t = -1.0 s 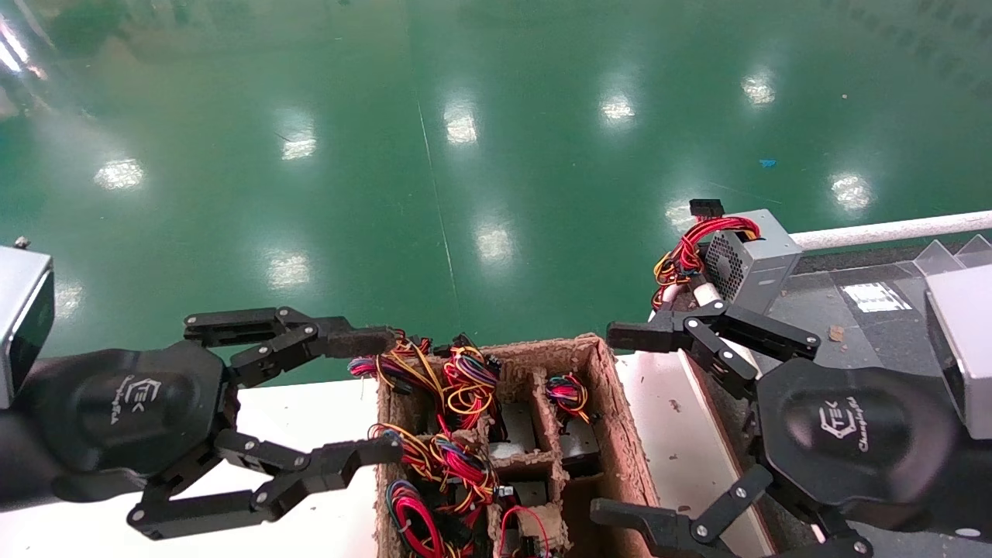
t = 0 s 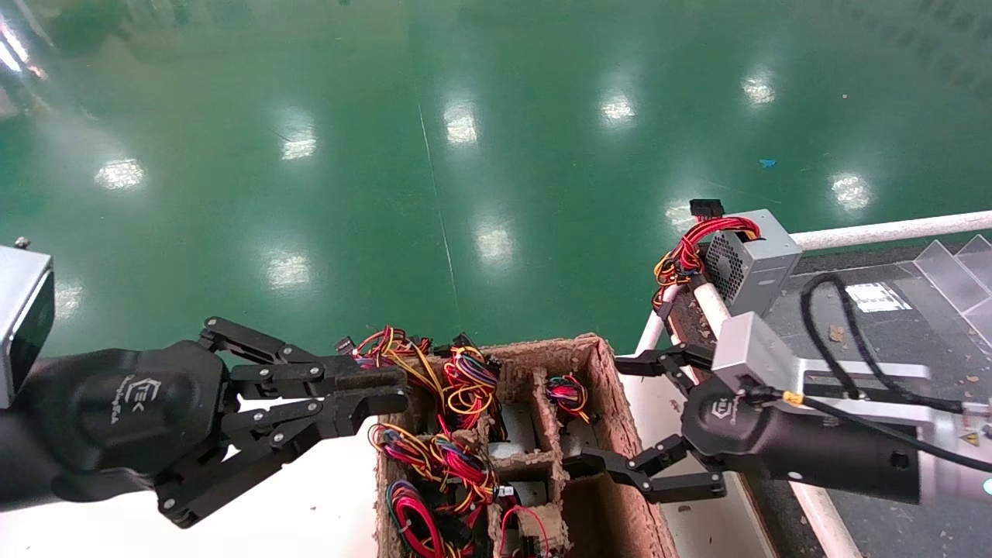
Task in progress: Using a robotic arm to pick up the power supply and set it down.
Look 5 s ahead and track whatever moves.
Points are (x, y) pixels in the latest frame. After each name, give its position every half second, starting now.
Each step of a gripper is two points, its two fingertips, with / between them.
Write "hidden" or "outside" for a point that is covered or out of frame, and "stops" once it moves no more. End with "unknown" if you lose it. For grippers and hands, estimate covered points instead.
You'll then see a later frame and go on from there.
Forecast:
gray power supply with colored cables: (572, 442) (572, 442) (572, 442) (573, 439) (582, 398) (707, 257) (829, 138) (828, 198) (826, 259) (800, 259) (798, 260)
robot's left gripper: (407, 400)/(407, 381) (407, 399)/(407, 382) (404, 419)/(404, 364) (389, 458)/(390, 335) (375, 482)/(378, 321) stops
robot's right gripper: (591, 457)/(613, 383) (578, 433)/(598, 381) (565, 411)/(576, 385) (566, 397)/(571, 387) (594, 320)/(598, 310) (738, 99)/(747, 87) outside (986, 126)/outside (876, 165)/(884, 157) (823, 157)/(831, 148) (802, 167)/(821, 149)

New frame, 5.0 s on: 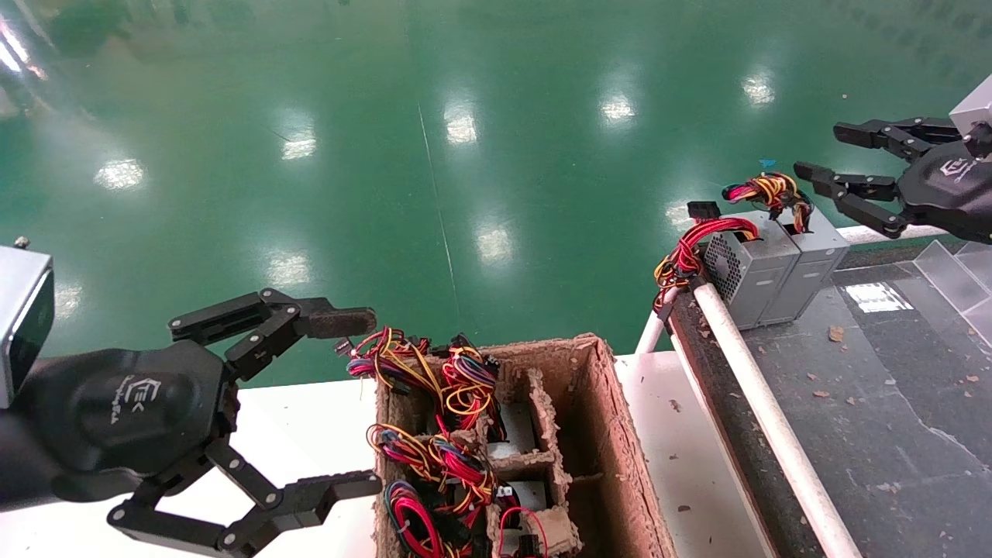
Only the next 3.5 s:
robot's right gripper: (802, 167)/(821, 149) (777, 153)/(819, 117) (720, 204)/(765, 148) (667, 276)/(703, 204) (622, 382)/(645, 283) (597, 515)/(605, 372) (597, 522)/(604, 376) (598, 513)/(605, 371)

